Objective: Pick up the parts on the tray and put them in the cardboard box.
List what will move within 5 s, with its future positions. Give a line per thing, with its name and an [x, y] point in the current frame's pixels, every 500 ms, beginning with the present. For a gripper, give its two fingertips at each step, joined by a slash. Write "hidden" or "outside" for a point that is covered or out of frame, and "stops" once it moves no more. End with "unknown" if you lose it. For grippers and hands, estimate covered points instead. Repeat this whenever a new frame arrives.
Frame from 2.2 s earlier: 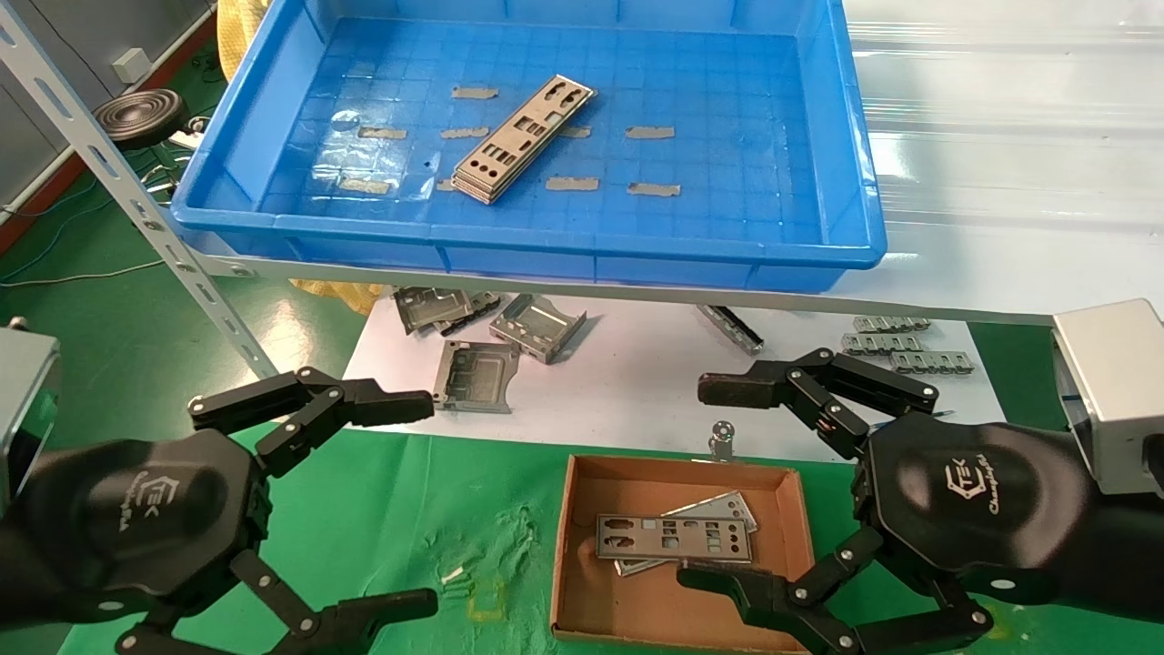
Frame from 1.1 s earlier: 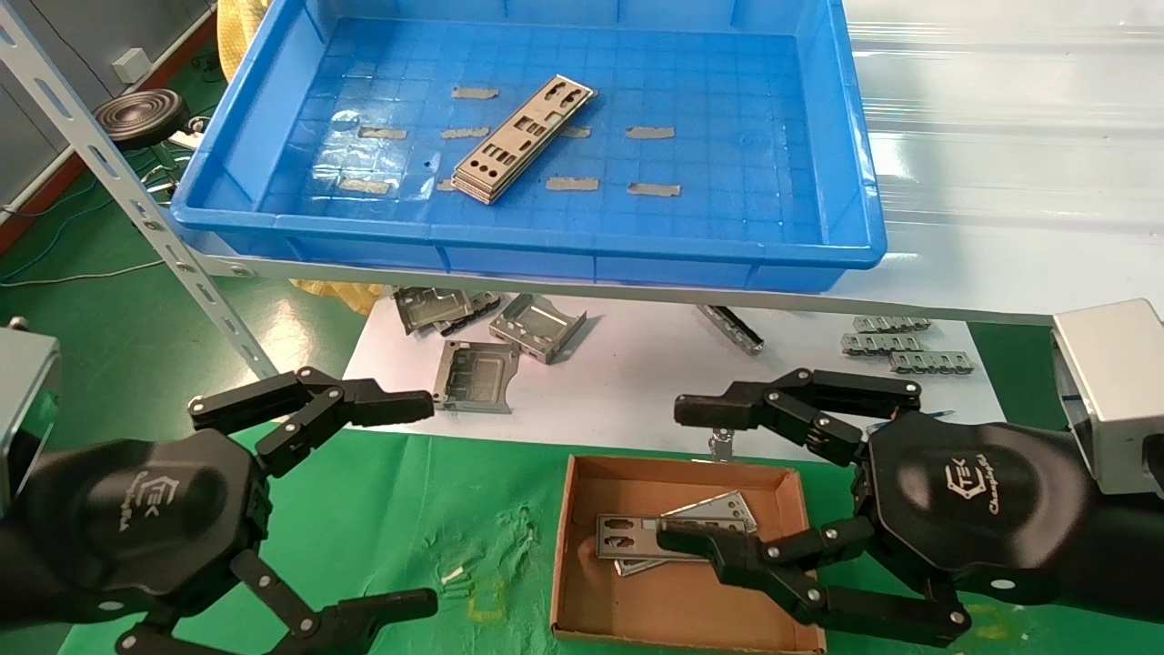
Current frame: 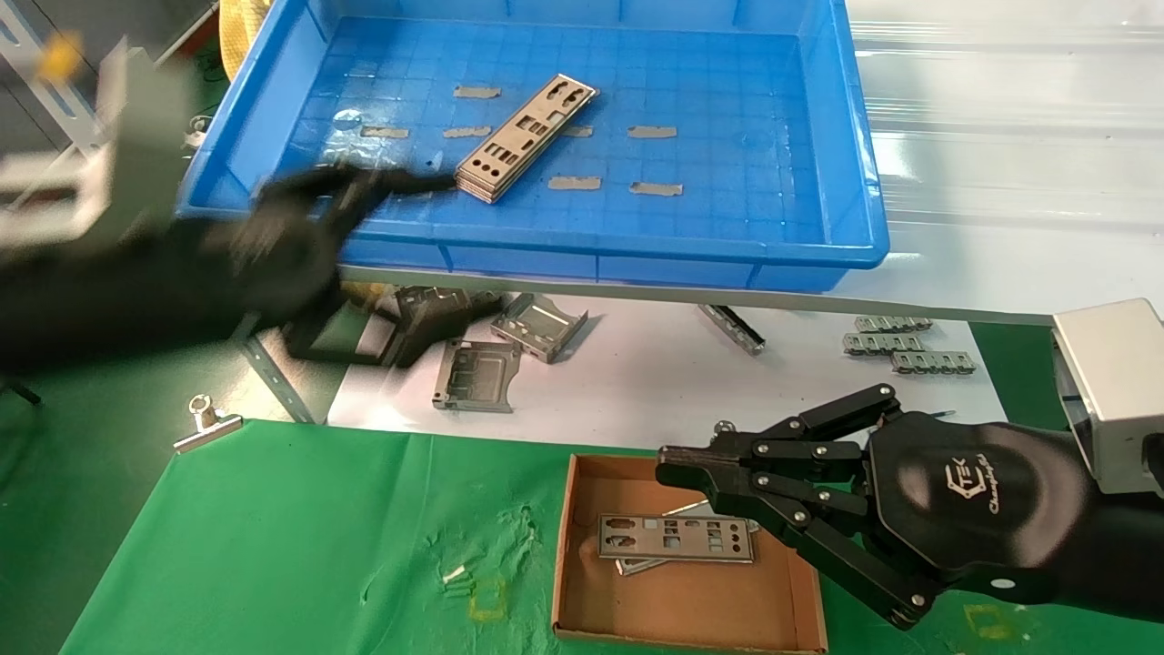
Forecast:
perforated metal I/O plate: [524, 136] [524, 136] [524, 136] [524, 136] [524, 136] [524, 131] [520, 106] [516, 90] [520, 115] [523, 120] [526, 126]
perforated metal I/O plate: [524, 140] [524, 140] [524, 140] [524, 140] [524, 140] [524, 136] [520, 112] [516, 95] [520, 120] [523, 125] [526, 129]
robot's left gripper: [486, 302]/[451, 202] [571, 133]/[524, 67] [580, 146]/[531, 94] [574, 148]/[523, 99] [572, 141]/[525, 99] [567, 131]/[537, 103] [560, 90]/[538, 71] [557, 87]/[535, 68] [561, 109]/[540, 91] [564, 111]/[536, 88] [569, 117]/[530, 85]
robot's right gripper: [722, 479]/[723, 470] [722, 478]/[723, 471] [722, 478]/[723, 471] [722, 483]/[723, 466] [726, 510]/[731, 444] [741, 543]/[746, 421] [750, 558]/[755, 413] stops

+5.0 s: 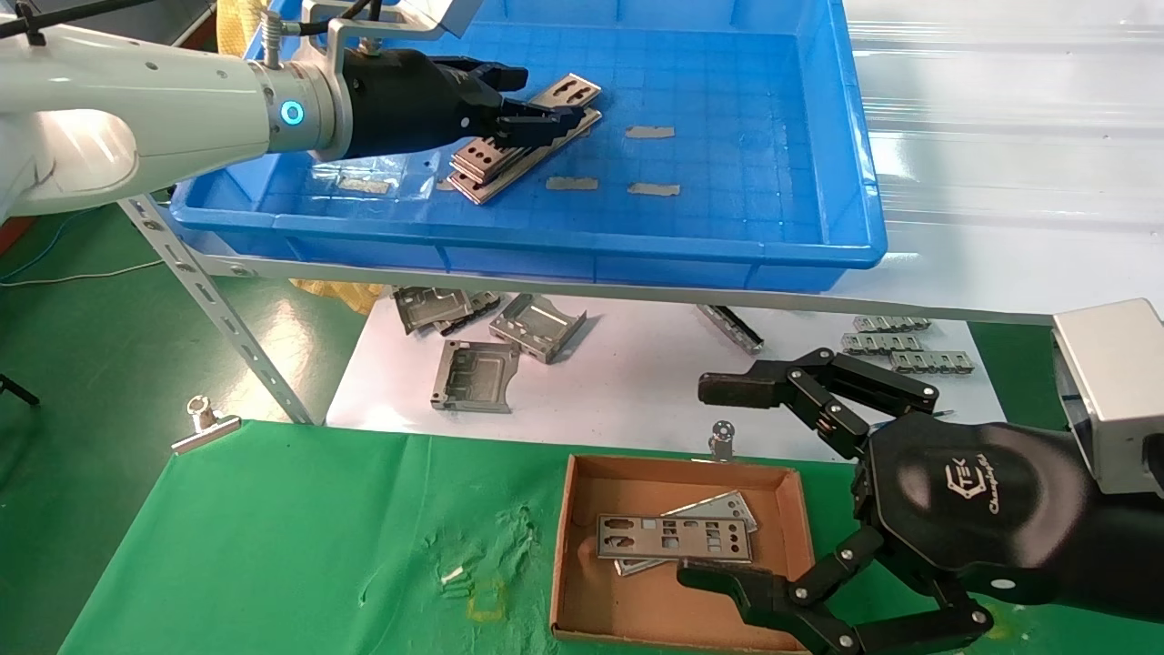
perforated metal I/O plate: [526, 126] [526, 126] [501, 118] [489, 115] [489, 115] [489, 115] [489, 115] [489, 115] [484, 115] [482, 99] [483, 40]
robot's left gripper: [569, 117]/[530, 85] [568, 114]/[538, 90] [557, 86]/[539, 72] [546, 52]/[543, 49] [542, 68]/[535, 63] [542, 89]/[518, 73] [539, 104]/[490, 78] [533, 100]/[480, 75] [529, 100]/[495, 83] [523, 86]/[500, 76] outside

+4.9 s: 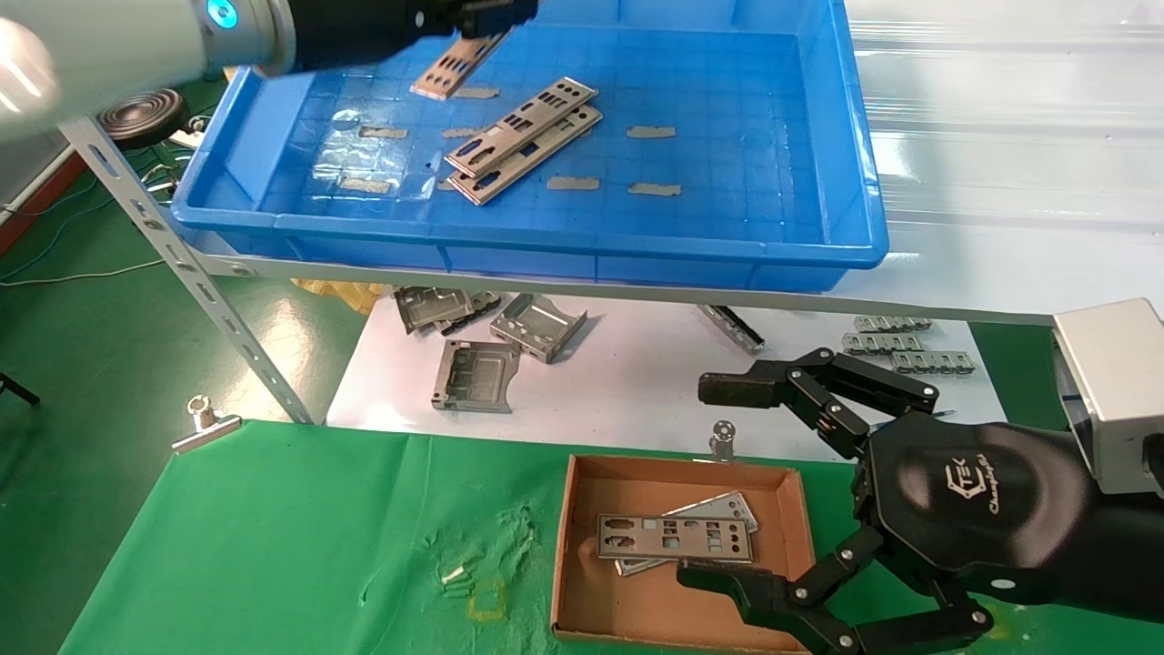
perforated metal I/O plate: [475, 38] [515, 47] [566, 194] [617, 340] [662, 455] [680, 515] [662, 506] stops
robot's left gripper: [535, 10]/outside outside [609, 146]/[598, 113] [638, 345]/[635, 306] [699, 494]/[697, 460] [717, 530]/[716, 499] [718, 531]/[716, 493] [713, 549]/[700, 478] [693, 558]/[674, 467] [657, 536]/[635, 439] [590, 518]/[570, 413]

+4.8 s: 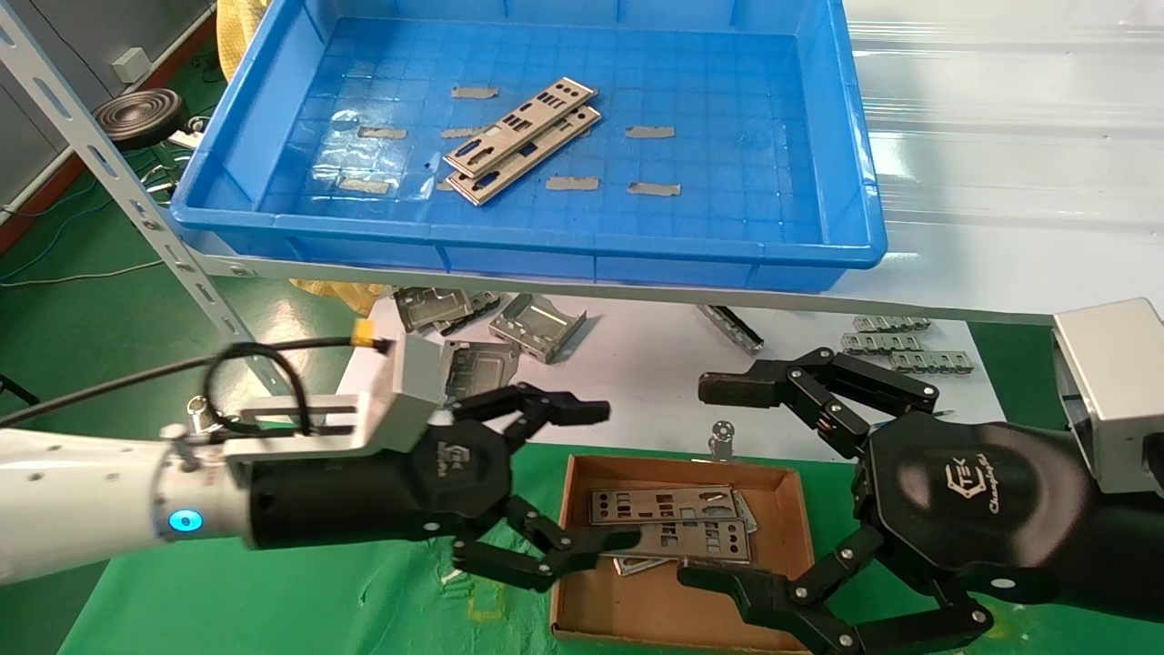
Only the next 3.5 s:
robot's left gripper: [619, 523]/[598, 422] [541, 520]/[524, 405] [451, 554]/[444, 413] [400, 594]/[401, 431] [406, 588]/[406, 428] stops

